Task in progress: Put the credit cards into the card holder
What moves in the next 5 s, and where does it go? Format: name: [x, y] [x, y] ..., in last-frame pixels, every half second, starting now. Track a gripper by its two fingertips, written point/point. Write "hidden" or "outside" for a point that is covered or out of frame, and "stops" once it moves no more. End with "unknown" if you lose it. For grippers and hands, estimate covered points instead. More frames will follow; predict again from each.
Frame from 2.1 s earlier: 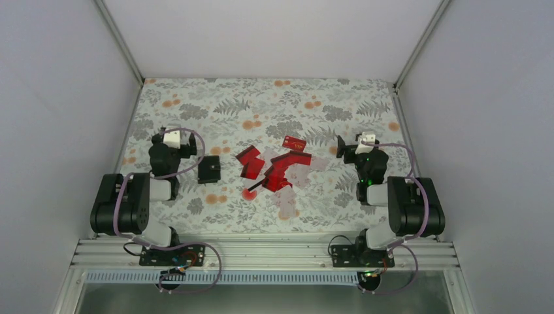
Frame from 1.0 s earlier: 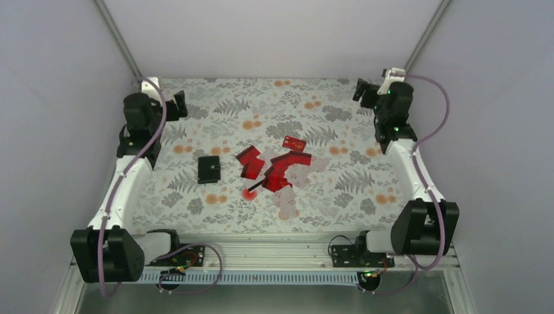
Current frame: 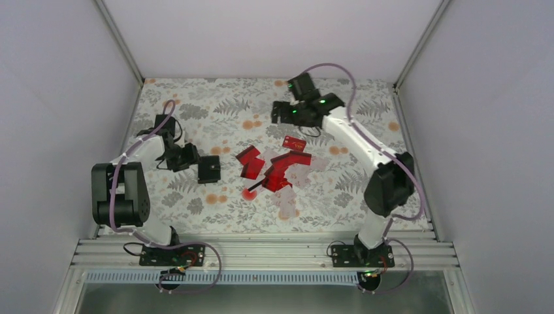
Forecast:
black card holder: [209, 169] [212, 170] [219, 172] [224, 173] [224, 173] [224, 173] [225, 173] [226, 173] [227, 173] [229, 172] [235, 170]
robot's left gripper: [188, 166]/[201, 161] [196, 169]/[207, 165] [208, 174]/[216, 171] [209, 174]/[217, 172] [209, 169]/[217, 167] stops
robot's right gripper: [273, 114]/[298, 117] [230, 138]/[256, 136] [233, 149]/[254, 146] [233, 161]/[252, 157] [225, 172]/[241, 166] [224, 171]/[237, 166] [225, 172]/[237, 168] [229, 171]/[237, 167] [230, 170]/[235, 168] [231, 170]/[236, 168] [238, 169]/[242, 169]

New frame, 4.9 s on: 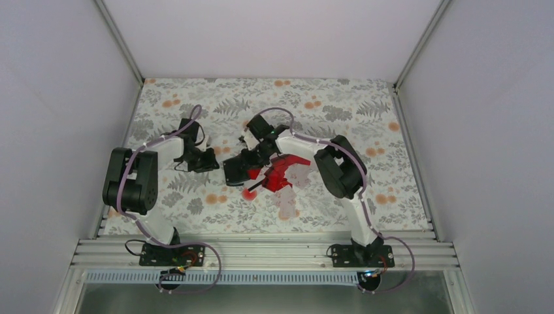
black card holder: [235, 171] [233, 167] [229, 152] [224, 134] [222, 129] [224, 125] [228, 122] [231, 121] [232, 122] stops
robot's left gripper: [212, 170]/[218, 168] [204, 164]/[222, 158] [203, 150]/[218, 140] [209, 137]/[219, 127] [216, 129]/[218, 127] [217, 119]/[219, 117] [226, 120]/[228, 119] [229, 121]/[231, 120] [231, 121]/[233, 121] [232, 122]/[234, 121] [235, 124]/[237, 123]
robot's right gripper: [239, 170]/[243, 169] [237, 168]/[241, 168] [235, 150]/[238, 150] [228, 132]/[230, 133] [226, 128]/[230, 129] [232, 124]/[247, 125] [233, 127]/[243, 128] [235, 125]/[244, 127] [238, 126]/[242, 127] [240, 128]/[241, 128] [248, 130]/[248, 131]

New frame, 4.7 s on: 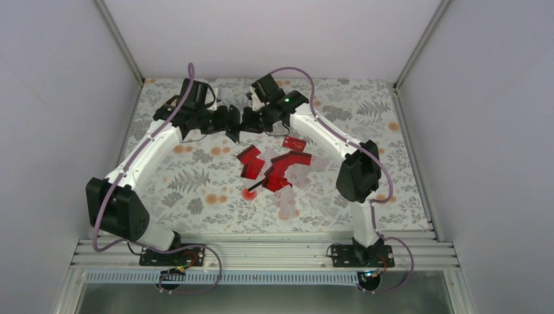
black card holder: [233, 123] [238, 119] [242, 117] [249, 115] [253, 114] [255, 114] [257, 114] [260, 113] [262, 111] [265, 109] [257, 110]
robot's left gripper: [233, 122]/[235, 121] [236, 118]/[238, 117] [238, 116]/[240, 116] [245, 114]/[246, 113] [248, 116]/[250, 116] [250, 115]/[251, 114] [252, 113]/[253, 113] [255, 114]/[256, 113] [258, 111]/[258, 111] stops
robot's right gripper: [242, 128]/[243, 128] [263, 144]/[264, 144] [267, 140]/[278, 142] [256, 115]/[268, 118] [262, 119]/[266, 121] [269, 134]/[273, 135] [268, 128]/[274, 129] [273, 124]/[277, 125] [273, 121]/[274, 121] [269, 118]/[269, 119] [265, 118]/[265, 118]

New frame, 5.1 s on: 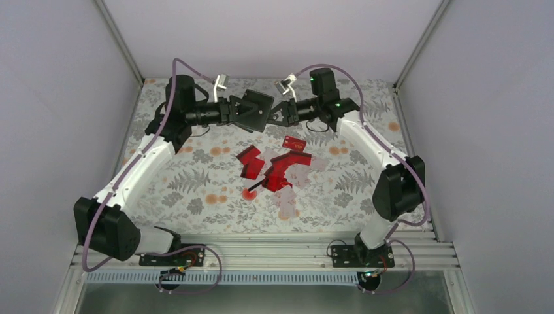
black card holder: [254, 110] [236, 137] [223, 161] [227, 167] [230, 173] [230, 175] [228, 177] [226, 178] stops
robot's left gripper: [251, 111]/[258, 108] [209, 137]/[232, 129] [200, 150]/[224, 148] [220, 166]/[244, 171] [219, 172]/[239, 178] [218, 172]/[236, 176] [209, 167]/[226, 170] [202, 173]/[219, 172] [200, 175]/[215, 172] [214, 173]/[226, 172] [221, 175]/[233, 175]
robot's right gripper: [262, 120]/[262, 120] [233, 138]/[234, 138] [228, 165]/[228, 165] [232, 171]/[233, 171] [237, 176]/[237, 176] [238, 176]/[239, 176] [242, 180]/[242, 180] [244, 181]/[244, 181] [246, 180]/[248, 181] [244, 174]/[248, 174] [257, 156]/[265, 157]

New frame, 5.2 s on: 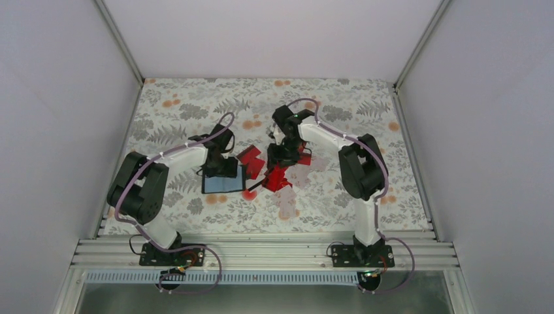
robot's left gripper: [220, 173]/[236, 174] [221, 165]/[239, 166] [221, 162]/[239, 164] [222, 162]/[239, 164] [222, 162]/[239, 164] [221, 163]/[238, 166] stops
robot's right gripper: [268, 167]/[280, 167] [281, 160]/[307, 161] [283, 147]/[307, 157] [295, 151]/[315, 165] [282, 152]/[301, 166] [272, 156]/[290, 169] [273, 157]/[286, 167] [274, 159]/[286, 167] [281, 163]/[295, 170] [276, 158]/[298, 169] [277, 160]/[296, 171]

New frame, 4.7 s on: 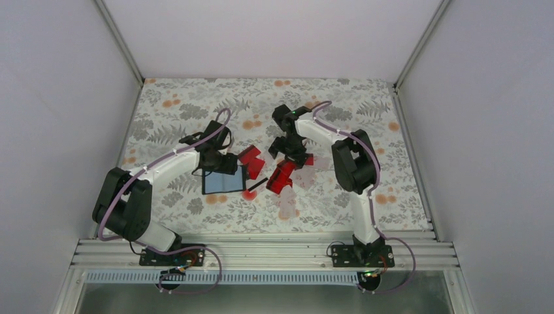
red card with black stripe: [287, 166] [287, 166] [285, 166] [284, 166] [283, 166] [284, 167] [291, 174] stops
red card with black stripe: [280, 176] [280, 176] [280, 176] [280, 177] [280, 177] [281, 178] [285, 181] stops
robot's right gripper: [275, 158]/[296, 169] [279, 160]/[296, 170] [280, 160]/[293, 167] [274, 160]/[286, 163] [272, 159]/[292, 161] [273, 161]/[292, 164] [282, 166]/[296, 168] [285, 170]/[301, 172] [283, 171]/[298, 171] [274, 170]/[287, 168] [278, 174]/[299, 173]

